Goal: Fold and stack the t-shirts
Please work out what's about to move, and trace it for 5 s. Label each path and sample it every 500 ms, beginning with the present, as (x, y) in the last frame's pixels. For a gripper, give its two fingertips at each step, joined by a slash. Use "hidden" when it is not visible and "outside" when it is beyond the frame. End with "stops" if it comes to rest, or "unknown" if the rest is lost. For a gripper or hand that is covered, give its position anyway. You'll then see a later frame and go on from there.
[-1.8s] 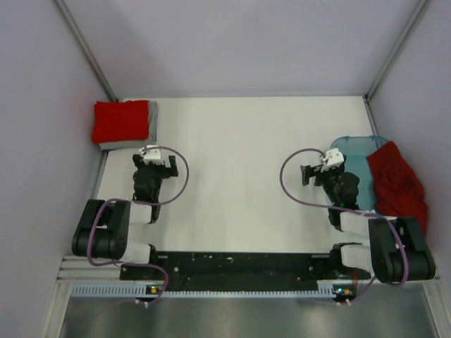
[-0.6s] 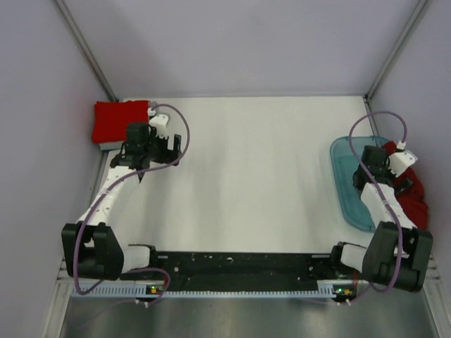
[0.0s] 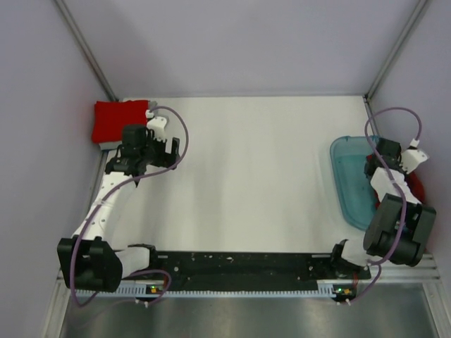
dark red t-shirt: (399, 187) (392, 155) (341, 71) (197, 179) (200, 205) (201, 211) (201, 211) (199, 211) (197, 167) (193, 150) (219, 149)
teal plastic bin: (372, 184) (360, 184) (352, 183) stops
robot's left gripper: (157, 151)/(179, 158) (156, 150)/(178, 157) (150, 142)/(173, 147) (116, 140)/(141, 139) (132, 148)/(153, 151) (144, 176)/(162, 185) (143, 200)/(159, 211) (155, 208)/(155, 208) (137, 149)/(137, 149) (103, 109)/(103, 109) (132, 111)/(132, 111)
robot's right gripper: (393, 184)/(393, 184) (405, 139)/(406, 140) (383, 22)/(384, 21) (193, 139)/(193, 138) (241, 130)/(247, 123) (241, 189)/(256, 179) (230, 172)/(246, 162) (230, 178)/(235, 174) (241, 124)/(242, 123) (270, 98)/(271, 98) (261, 125)/(261, 124)

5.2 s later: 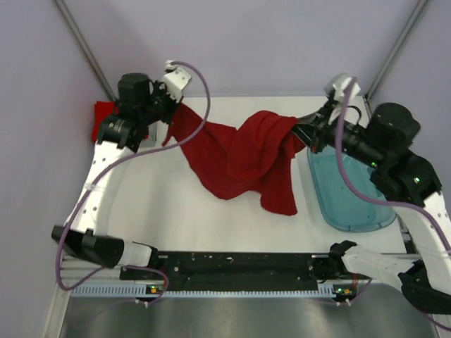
dark red t-shirt: (242, 154) (271, 179) (255, 187) (255, 187) (251, 187) (237, 157) (236, 135) (242, 180) (243, 190) stops
robot's left gripper: (179, 104)/(179, 104) (186, 94)/(206, 107) (138, 123)/(160, 131) (199, 172)/(209, 190) (197, 193)/(203, 208) (193, 164)/(193, 164) (176, 118)/(176, 118) (178, 183)/(183, 198) (190, 195)/(195, 209) (195, 199)/(195, 199) (194, 198)/(194, 198)
robot's right gripper: (286, 122)/(287, 121) (232, 158)/(233, 158) (186, 220)/(195, 200) (274, 180)/(292, 177) (276, 190)/(285, 188) (265, 162)/(266, 162) (276, 123)/(277, 122) (269, 185)/(270, 184) (279, 177)/(280, 176) (272, 179)/(288, 175) (265, 231)/(279, 227)

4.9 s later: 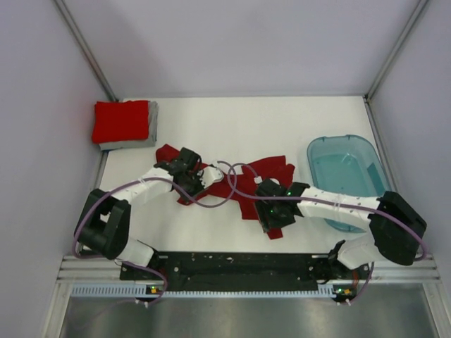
dark red t-shirt: (243, 188) (240, 186) (245, 168) (249, 177) (246, 205) (244, 208) (245, 208) (239, 190) (237, 110) (236, 144) (235, 157)
robot's left gripper: (194, 198)/(194, 198) (175, 179)/(175, 179) (140, 132)/(140, 132) (142, 161)/(148, 171) (177, 180)/(183, 200) (229, 165)/(233, 180) (237, 185)/(238, 199) (228, 172)/(228, 172) (188, 96)/(188, 96) (195, 164)/(199, 179) (194, 181)/(198, 193)
robot's right gripper: (265, 230)/(280, 225) (276, 212)/(277, 212) (319, 110)/(320, 110) (316, 109)/(317, 109) (292, 181)/(293, 181) (303, 185)/(304, 184) (305, 181)/(306, 181) (309, 164)/(309, 164) (297, 103)/(298, 103) (285, 171)/(286, 171) (288, 169)/(288, 170)

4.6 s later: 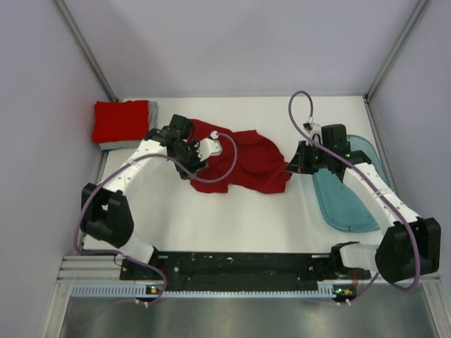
dark red t-shirt: (236, 159) (235, 156) (234, 154) (228, 161) (221, 189) (221, 190) (221, 192) (220, 191) (220, 187) (226, 172) (210, 158)
robot's left gripper: (190, 166)/(195, 178) (196, 181)/(200, 193) (178, 151)/(178, 151) (161, 145)/(161, 145) (190, 233)/(189, 240) (207, 202)/(206, 216) (209, 197)/(205, 207) (205, 202)/(202, 208) (199, 196)/(199, 196) (166, 142)/(166, 142) (90, 113)/(90, 113)
robot's right gripper: (286, 169)/(287, 169) (288, 169)/(289, 169) (302, 142)/(303, 142) (304, 134)/(305, 134) (298, 172)/(299, 172) (299, 177)/(300, 177) (300, 180)/(301, 180) (300, 180)/(301, 179) (302, 178)/(303, 178) (313, 148)/(314, 148) (334, 148)/(335, 147)

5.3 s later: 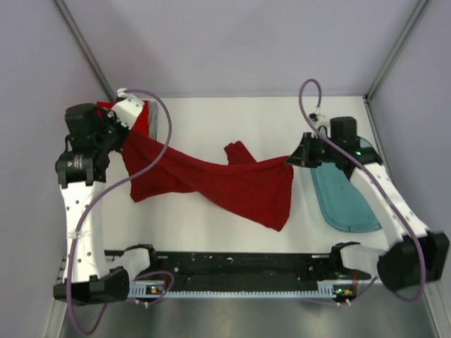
dark red t-shirt: (222, 181) (234, 183) (260, 182) (250, 151) (233, 86) (248, 134) (235, 166) (231, 145) (246, 56) (243, 118) (232, 169)
teal plastic bin: (352, 183) (356, 183) (381, 185) stops
robot's left gripper: (120, 128)/(120, 128) (154, 147)/(154, 147) (170, 148)/(170, 148) (160, 111)/(160, 111) (137, 38)/(137, 38) (128, 100)/(128, 100) (76, 90)/(76, 90) (105, 62)/(105, 62) (108, 16)/(108, 16) (141, 118)/(141, 118) (143, 198)/(143, 198)
robot's right gripper: (287, 160)/(287, 160) (297, 174)/(298, 174) (331, 173)/(332, 173) (328, 102)/(329, 102) (346, 34)/(347, 34) (321, 147)/(321, 147) (364, 124)/(365, 124) (339, 51)/(339, 51) (377, 0)/(379, 0) (322, 153)/(323, 153) (297, 220)/(297, 220)

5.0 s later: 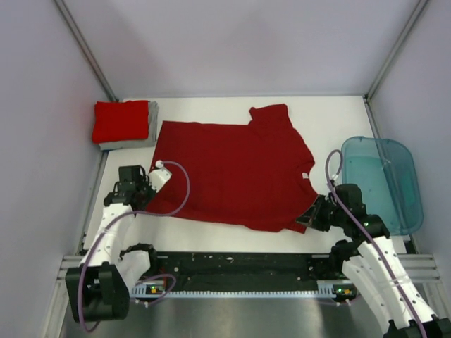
dark red t-shirt: (231, 173) (231, 169) (233, 162) (233, 161) (233, 161) (233, 161) (233, 162) (238, 163) (243, 164) (243, 165) (244, 169)
robot's left gripper: (142, 199)/(142, 199) (150, 191)/(150, 191) (149, 172)/(149, 172) (150, 167)/(150, 167) (138, 147)/(147, 151) (153, 177)/(159, 188) (155, 188)/(155, 188) (155, 208)/(155, 209) (163, 195)/(167, 211) (162, 203)/(162, 203) (158, 206)/(162, 217)
robot's right gripper: (297, 220)/(297, 220) (298, 205)/(298, 205) (299, 185)/(300, 185) (299, 181)/(299, 181) (300, 165)/(314, 166) (299, 199)/(318, 203) (310, 206)/(311, 206) (318, 205)/(319, 205) (323, 202)/(324, 203) (323, 202)/(324, 203) (320, 200)/(331, 204)

